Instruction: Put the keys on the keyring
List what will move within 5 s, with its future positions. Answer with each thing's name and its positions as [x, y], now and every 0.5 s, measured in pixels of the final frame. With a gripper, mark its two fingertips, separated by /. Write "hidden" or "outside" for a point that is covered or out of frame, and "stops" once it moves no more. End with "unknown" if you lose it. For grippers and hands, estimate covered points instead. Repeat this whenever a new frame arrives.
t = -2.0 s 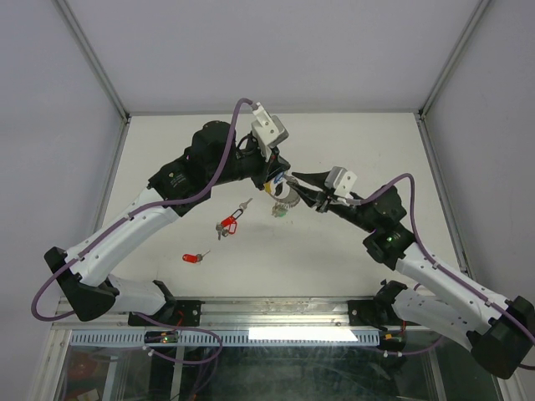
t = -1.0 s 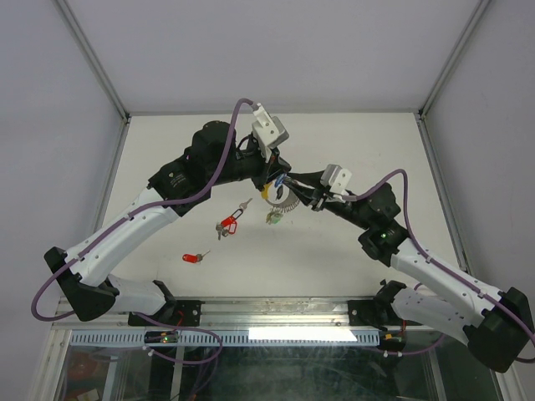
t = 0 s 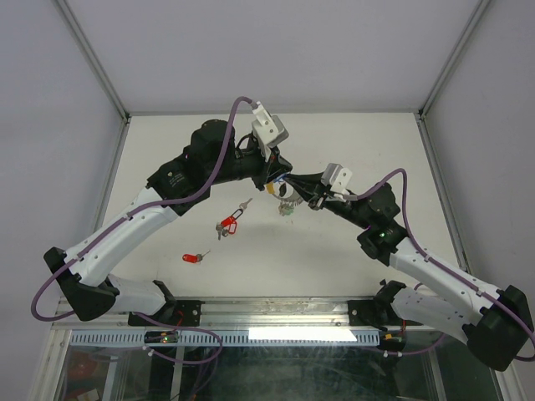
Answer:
large metal keyring with yellow grip and keys: [284, 190] [283, 195] [284, 198] [283, 205] [296, 182] [314, 184] [302, 181] [304, 187] [306, 193] [303, 193] [299, 190]
key with blue tag: [281, 178] [280, 178] [280, 185] [284, 184] [300, 160] [321, 165] [308, 167] [312, 172] [316, 177] [313, 176] [309, 172]
robot's left gripper: [292, 167]/[292, 168] [291, 166]/[292, 167] [289, 166]/[289, 167] [287, 166]/[287, 166] [275, 155]/[277, 157] [275, 155]/[277, 157] [275, 168]/[277, 170] [272, 164]/[277, 175] [282, 174]/[287, 190] [284, 164]/[287, 173] [289, 143]/[294, 149]
robot's right gripper: [283, 175]/[284, 174] [282, 177]/[282, 177] [282, 185]/[282, 185] [282, 192]/[282, 192] [298, 160]/[298, 160] [317, 162]/[317, 162] [309, 166]/[309, 166] [309, 178]/[309, 178] [311, 178]/[311, 178] [307, 184]/[307, 184] [301, 174]/[301, 174]

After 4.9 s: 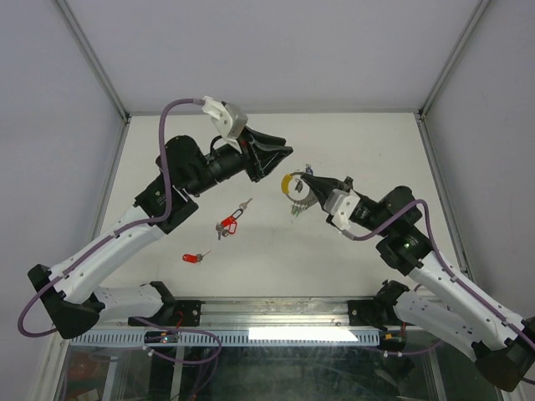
large metal keyring with yellow grip and keys: [299, 190] [298, 190] [297, 192] [295, 195] [293, 199] [294, 196] [292, 199] [292, 198] [291, 195] [293, 193] [294, 191]
key with blue tag: [309, 171] [307, 174] [305, 177] [304, 180] stops
robot's left gripper: [287, 141]/[293, 148] [301, 148]/[306, 153] [310, 152]/[314, 155] [305, 166]/[309, 170] [304, 170]/[307, 174] [305, 175]/[307, 177] [305, 176]/[306, 176] [308, 176]/[309, 177] [308, 176]/[309, 177] [300, 158]/[308, 165] [295, 161]/[304, 169]
robot's right gripper: [301, 174]/[301, 174] [301, 175]/[301, 175] [298, 181]/[298, 181] [296, 184]/[296, 184] [294, 186]/[294, 186] [294, 186]/[294, 186] [293, 186]/[293, 186] [292, 187]/[292, 187] [291, 185]/[291, 185] [294, 183]/[294, 183] [295, 181]/[295, 181]

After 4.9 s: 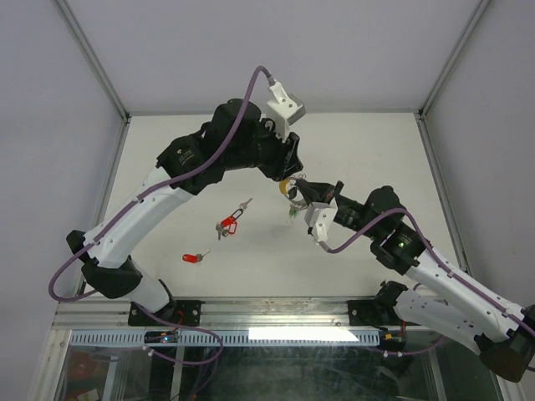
large metal keyring with yellow grip and keys: [294, 191] [295, 192] [295, 194] [294, 193] [286, 198] [276, 202] [274, 205] stops
key with blue tag: [301, 180] [301, 181] [302, 181] [301, 180] [290, 186] [281, 194] [280, 197] [281, 200] [282, 202] [278, 202] [276, 201]
robot's left gripper: [294, 160]/[303, 167] [302, 171]/[308, 176] [303, 176]/[304, 177] [302, 174]/[303, 175] [290, 179]/[291, 180] [279, 183]/[280, 183] [278, 188]/[279, 189] stops
robot's right gripper: [295, 181]/[295, 181] [296, 180]/[296, 180] [296, 180]/[296, 180] [295, 182]/[296, 180] [301, 186]/[305, 177] [303, 176]/[310, 166] [295, 188]/[298, 178] [291, 188]/[292, 179] [281, 196]/[282, 189] [281, 193]/[282, 192] [281, 193]/[281, 193]

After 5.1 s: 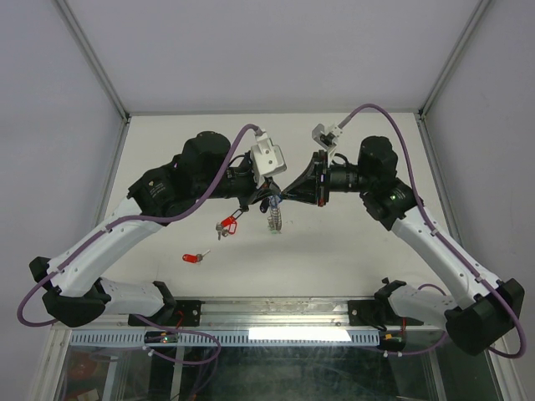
large metal keyring with yellow grip and keys: [274, 209] [274, 214] [274, 218] [275, 222] [275, 224] [279, 223] [284, 222] [283, 224] [281, 224] [281, 221] [282, 219]
key with blue tag: [275, 201] [274, 206] [275, 210] [275, 213] [277, 216] [280, 216] [283, 216] [283, 218] [284, 219] [284, 217] [284, 214]
robot's left gripper: [280, 191]/[281, 192] [282, 195]/[282, 196] [282, 201]/[282, 202] [280, 206]/[280, 207] [283, 207]/[283, 208] [285, 207]/[285, 209] [286, 208]/[286, 209] [286, 208]/[286, 210] [286, 206]/[286, 207] stops
robot's right gripper: [281, 194]/[281, 194] [281, 199]/[281, 199] [281, 203]/[281, 203] [281, 205]/[281, 205] [282, 206]/[282, 206] [283, 206]/[283, 206] [284, 209]/[284, 208] [293, 209]/[292, 201] [295, 211]/[296, 201] [288, 211]/[289, 200] [284, 215]/[285, 202]

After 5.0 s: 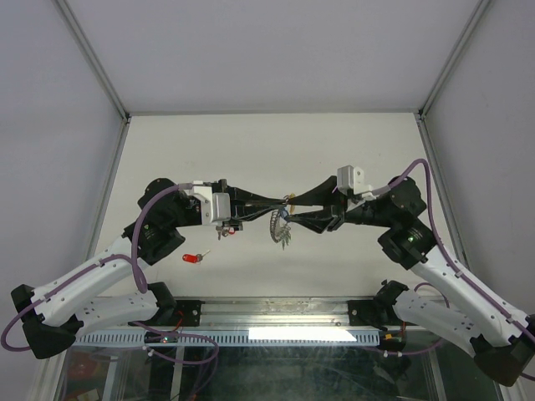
large metal keyring with yellow grip and keys: [282, 219] [279, 218] [282, 217] [285, 221] [286, 220] [283, 216] [283, 204] [281, 189] [301, 182] [316, 185] [320, 190]
key with blue tag: [284, 215] [283, 211] [283, 210] [286, 209] [288, 207] [289, 211] [284, 199] [283, 184] [306, 180] [324, 185] [329, 191]
robot's left gripper: [286, 202]/[286, 203] [286, 202]/[287, 203] [287, 202]/[287, 203] [288, 201]/[288, 202] [290, 202]/[290, 203] [289, 197]/[289, 198] [285, 181]/[285, 182] [282, 174]/[282, 175] [306, 166]/[307, 166] [311, 164]/[318, 170] [226, 144]/[250, 145]
robot's right gripper: [284, 215]/[285, 202] [280, 211]/[280, 204] [282, 209]/[282, 208] [284, 210]/[284, 208] [286, 206]/[286, 205] [287, 208]/[288, 199] [294, 194]/[308, 174] [319, 182]/[342, 178] [327, 179]/[356, 179] [334, 178]/[364, 179] [338, 172]/[369, 170]

